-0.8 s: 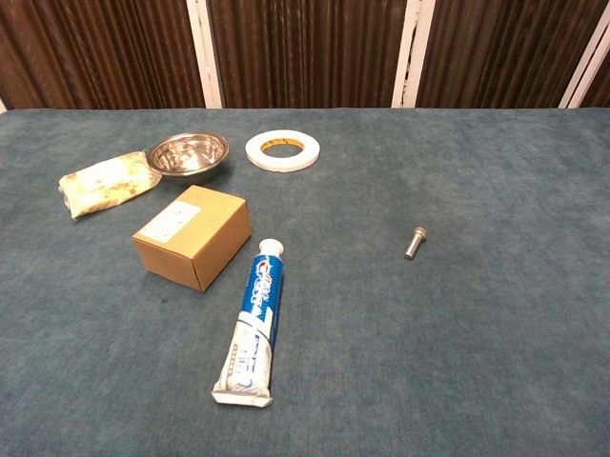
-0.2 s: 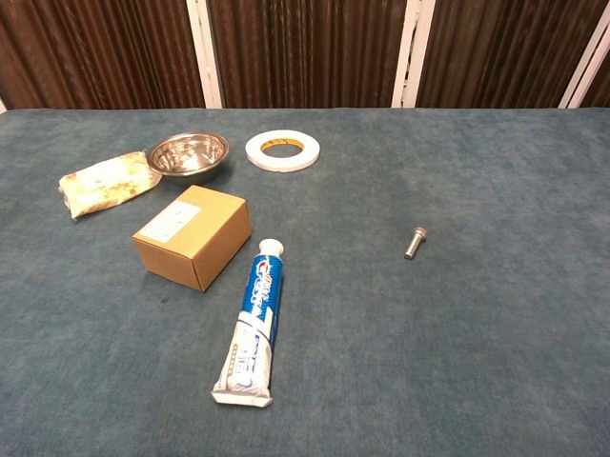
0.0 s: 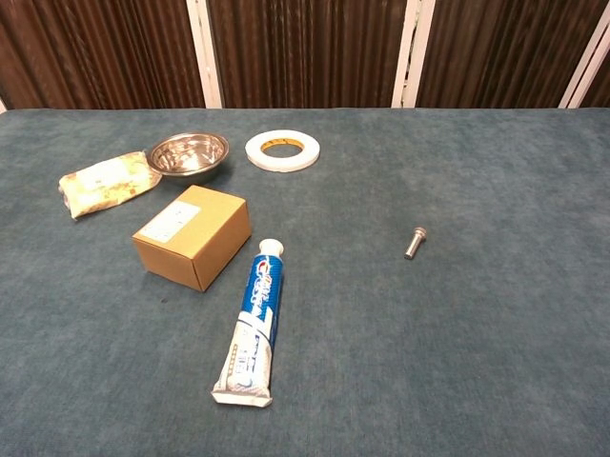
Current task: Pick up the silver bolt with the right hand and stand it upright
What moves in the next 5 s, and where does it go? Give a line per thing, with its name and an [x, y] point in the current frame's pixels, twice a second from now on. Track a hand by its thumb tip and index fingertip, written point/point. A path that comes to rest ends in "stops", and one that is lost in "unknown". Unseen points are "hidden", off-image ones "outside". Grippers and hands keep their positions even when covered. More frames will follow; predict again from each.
silver bolt: [416, 243] [416, 243] [416, 243] [416, 243] [416, 243] [416, 243] [416, 243] [416, 243] [423, 246] [433, 247] [436, 245]
right robot hand: outside [567, 250]/[503, 194] [505, 249]/[464, 216] [457, 253]/[432, 237] [444, 256]/[416, 239] [430, 258]/[402, 240] [421, 259]/[394, 241] [421, 260]/[401, 246] [422, 261]/[414, 250] [424, 259]/[423, 248] [426, 255]/[426, 242]

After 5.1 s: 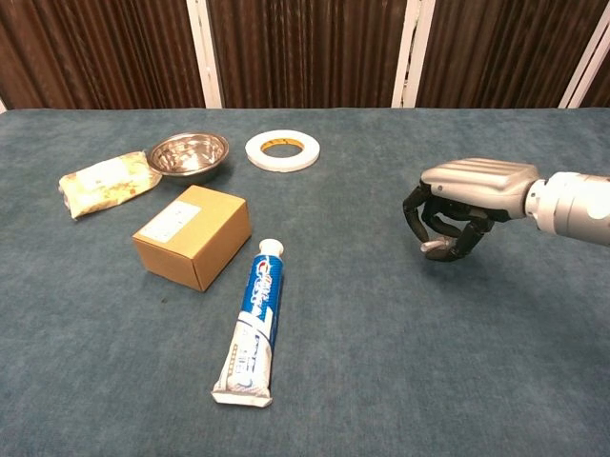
silver bolt: [437, 245] [434, 248] [443, 257] [444, 258] [433, 248] [435, 258] [442, 262] stops
right robot hand: [427, 254]/[426, 241] [426, 250]/[429, 237] [434, 257]/[438, 244] [436, 256]/[439, 243] [427, 246]/[431, 233] [428, 255]/[431, 243] [435, 260]/[437, 247] [440, 259]/[441, 246] [445, 257]/[445, 246] [449, 254]/[429, 226] [501, 226]/[452, 142]

